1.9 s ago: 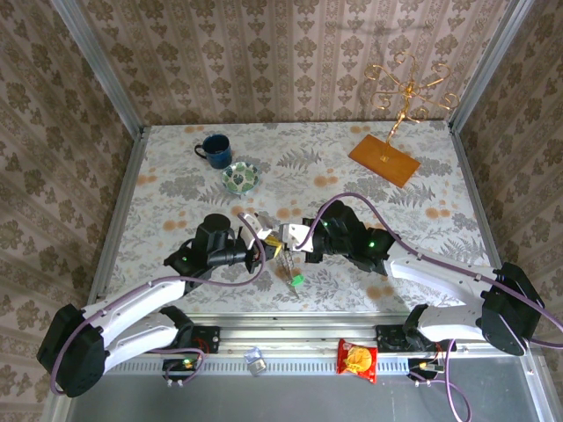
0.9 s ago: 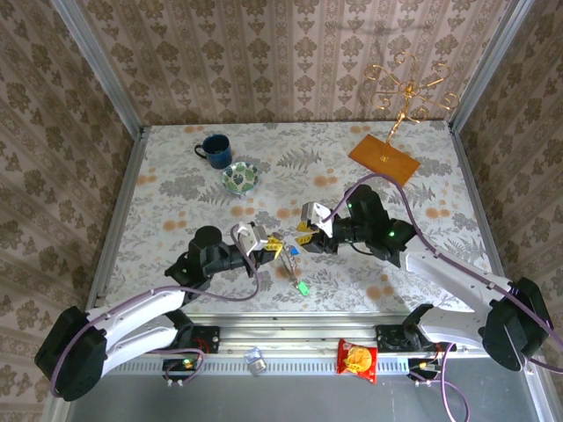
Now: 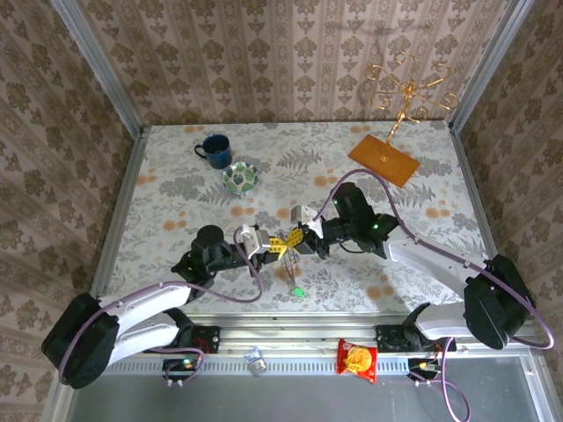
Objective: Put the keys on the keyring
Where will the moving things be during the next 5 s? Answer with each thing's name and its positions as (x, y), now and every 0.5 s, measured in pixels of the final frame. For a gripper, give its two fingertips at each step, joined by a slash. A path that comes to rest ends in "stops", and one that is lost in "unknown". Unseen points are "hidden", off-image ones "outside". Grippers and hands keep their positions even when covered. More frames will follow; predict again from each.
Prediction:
key with green tag: (297, 292) (299, 289) (299, 286) (295, 285) (291, 283) (287, 282) (301, 283) (301, 291) stops
robot's right gripper: (287, 246)/(287, 244) (287, 247)/(287, 246) (290, 255)/(290, 244) (293, 252)/(294, 247) (294, 259)/(294, 249) (296, 243)/(296, 233) (290, 248)/(290, 240) (289, 248)/(289, 248) (289, 253)/(289, 252) (295, 259)/(296, 246) (296, 251)/(296, 251)

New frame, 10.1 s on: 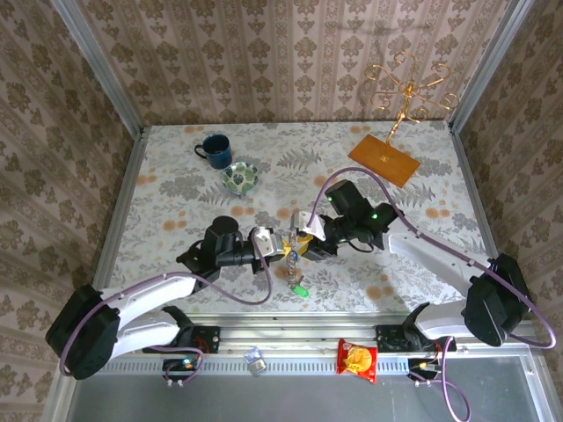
large metal keyring: (292, 254) (292, 255) (291, 253) (291, 251) (267, 253) (228, 256) (244, 256) (273, 256) (291, 256) stops
key with green tag: (300, 288) (299, 288) (298, 287) (296, 286) (272, 287) (230, 289) (237, 286) (255, 281) (267, 279) stops
key with blue tag: (296, 258) (295, 257) (296, 255) hidden hidden hidden hidden hidden hidden hidden (324, 250)
robot's left gripper: (290, 247)/(290, 248) (289, 246)/(289, 247) (290, 243)/(290, 244) (289, 240)/(289, 241) (254, 210)/(277, 238) (157, 206)/(196, 207) (151, 215)/(188, 214) (156, 216)/(192, 216) (157, 215)/(191, 214) (159, 217)/(191, 216) (171, 209)/(202, 210)
robot's right gripper: (299, 252)/(299, 242) (296, 253)/(297, 242) (292, 257)/(294, 246) (295, 248)/(295, 247) (293, 227)/(293, 227) (233, 239)/(233, 238) (299, 247)/(300, 247) (330, 252)/(330, 250) (342, 251)/(349, 229) (361, 214)/(389, 206) (369, 201)/(398, 197)

